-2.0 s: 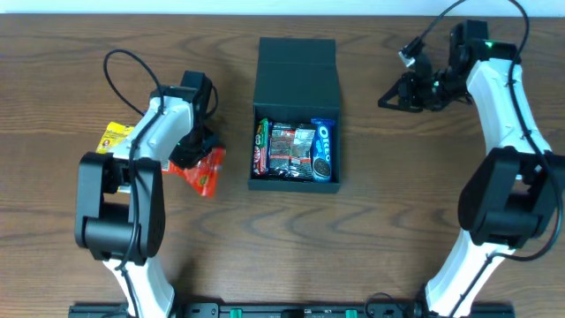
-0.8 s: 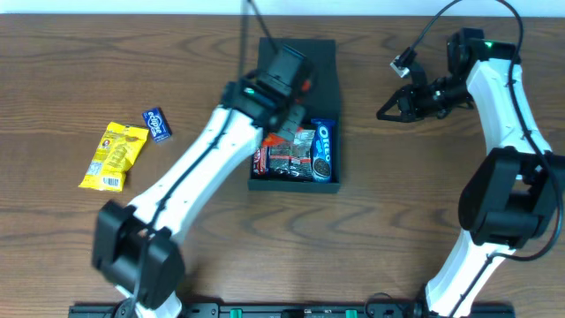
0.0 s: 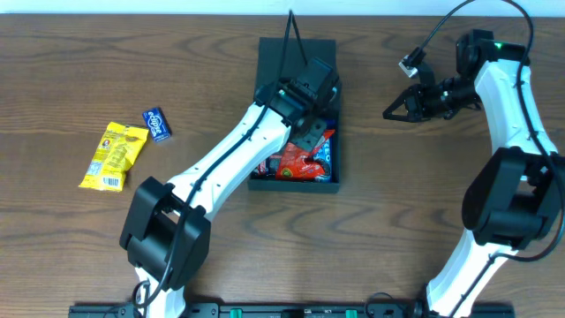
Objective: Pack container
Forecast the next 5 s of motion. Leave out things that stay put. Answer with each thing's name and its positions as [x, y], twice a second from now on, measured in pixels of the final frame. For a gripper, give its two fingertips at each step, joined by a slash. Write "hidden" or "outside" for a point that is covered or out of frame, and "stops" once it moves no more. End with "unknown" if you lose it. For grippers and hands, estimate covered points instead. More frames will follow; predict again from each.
robot's left gripper: [297, 125]/[311, 135] [308, 142]/[308, 143] [308, 164]/[308, 165] [308, 152]/[309, 152] [306, 156]/[306, 156] [309, 164]/[310, 164] [309, 158]/[309, 158] [307, 131]/[308, 132] [305, 119]/[306, 120] [313, 129]/[313, 129] [315, 135]/[315, 136]

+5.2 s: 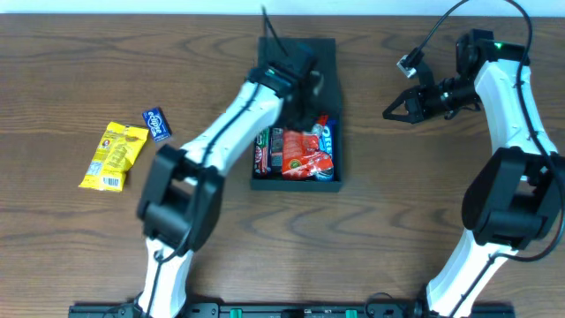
yellow snack bag: [114, 156] [114, 156] [114, 156] [115, 156] [117, 149] [120, 138] [220, 125] [269, 136] [275, 152] [280, 152] [280, 150]
robot's left gripper: [306, 121]/[307, 121] [163, 104]/[164, 104] [100, 141]/[143, 142] [94, 146]/[135, 152] [115, 150]/[121, 151] [117, 133]/[119, 133] [233, 91]/[234, 91] [287, 127]/[289, 127] [278, 137]/[280, 138] [263, 132]/[290, 138] [284, 111]/[284, 112]
robot's right gripper: [385, 115]/[385, 115] [385, 114]/[385, 114] [386, 112]/[386, 112] [386, 112]/[386, 112] [386, 112]/[386, 112] [386, 110]/[386, 110] [395, 103]/[395, 103] [411, 102]/[411, 102] stops

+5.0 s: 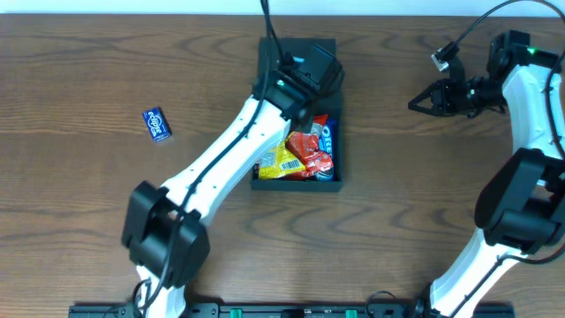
robot's left gripper: [284, 111]/[284, 112] [281, 136]/[282, 136] [281, 127]/[282, 128] [285, 153]/[286, 153] [275, 163]/[276, 163] [215, 112]/[216, 112] [135, 113]/[164, 103] [142, 123]/[172, 114] [147, 122]/[173, 114] [146, 126]/[171, 118] [150, 129]/[167, 125]
robot's right gripper: [410, 105]/[410, 105] [411, 107]/[411, 107] [411, 106]/[411, 106] [411, 106]/[411, 106] [411, 107]/[411, 107] [411, 107]/[411, 107] [411, 106]/[411, 106] [411, 105]/[411, 105] [396, 119]/[396, 119] [374, 136]/[374, 136] [371, 137]/[371, 137]

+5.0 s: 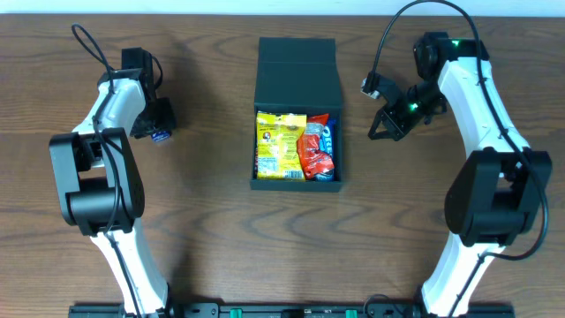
small blue gum pack: [156, 124] [190, 113] [227, 101] [278, 115] [324, 130] [328, 140] stops
robot's left gripper: [150, 128]/[167, 124] [153, 131]/[167, 128] [214, 100]/[229, 100] [292, 117]/[307, 118] [320, 130]/[335, 132] [324, 142]/[339, 142] [313, 141]/[347, 140] [245, 63]/[246, 62] [225, 79]/[226, 79] [245, 89]/[245, 88] [259, 83]/[260, 83]
robot's right gripper: [371, 137]/[371, 137] [370, 136]/[370, 136] [370, 136]/[370, 136] [368, 133]/[368, 133] [366, 130]/[366, 130] [366, 129]/[366, 129] [366, 129]/[366, 129] [369, 118]/[372, 116] [364, 93]/[364, 93] [346, 102]/[346, 102] [330, 98]/[330, 98]

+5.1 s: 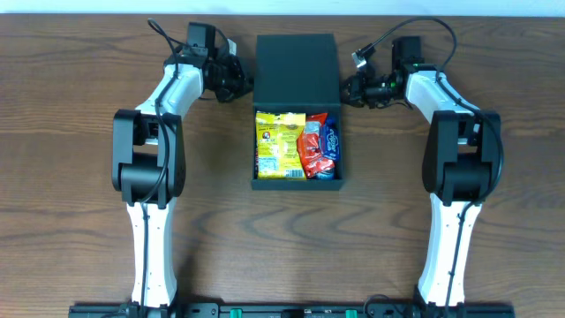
dark green box with hinged lid: [297, 114] [296, 128] [295, 152] stops
robot's left gripper: [260, 81]/[260, 81] [265, 69]/[265, 69] [251, 62]/[251, 62] [221, 54]/[233, 58] [201, 41]/[229, 58] [167, 125]/[220, 166] [149, 233]/[200, 268] [164, 243]/[210, 262] [156, 239]/[204, 256] [131, 215]/[181, 216] [153, 204]/[196, 205]
robot's right gripper: [329, 93]/[329, 93] [329, 86]/[329, 86] [348, 81]/[348, 81] [355, 89]/[368, 85] [375, 86]/[396, 69] [393, 187]/[439, 147] [391, 310]/[437, 263] [395, 304]/[442, 264] stops

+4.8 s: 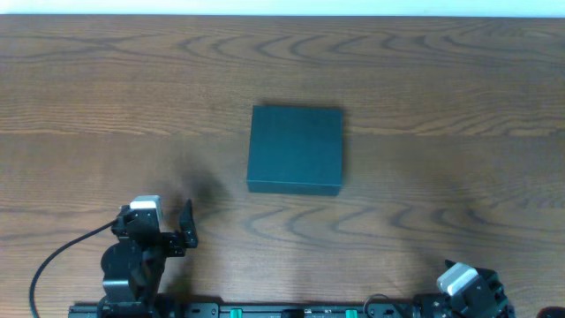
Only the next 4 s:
robot's left gripper: [142, 204]/[188, 205] [155, 202]/[198, 204] stops
robot's right gripper: [396, 303]/[444, 263] [396, 303]/[444, 263] [396, 303]/[444, 263] [396, 300]/[445, 260] [379, 248]/[424, 215] [362, 239]/[400, 216] stops

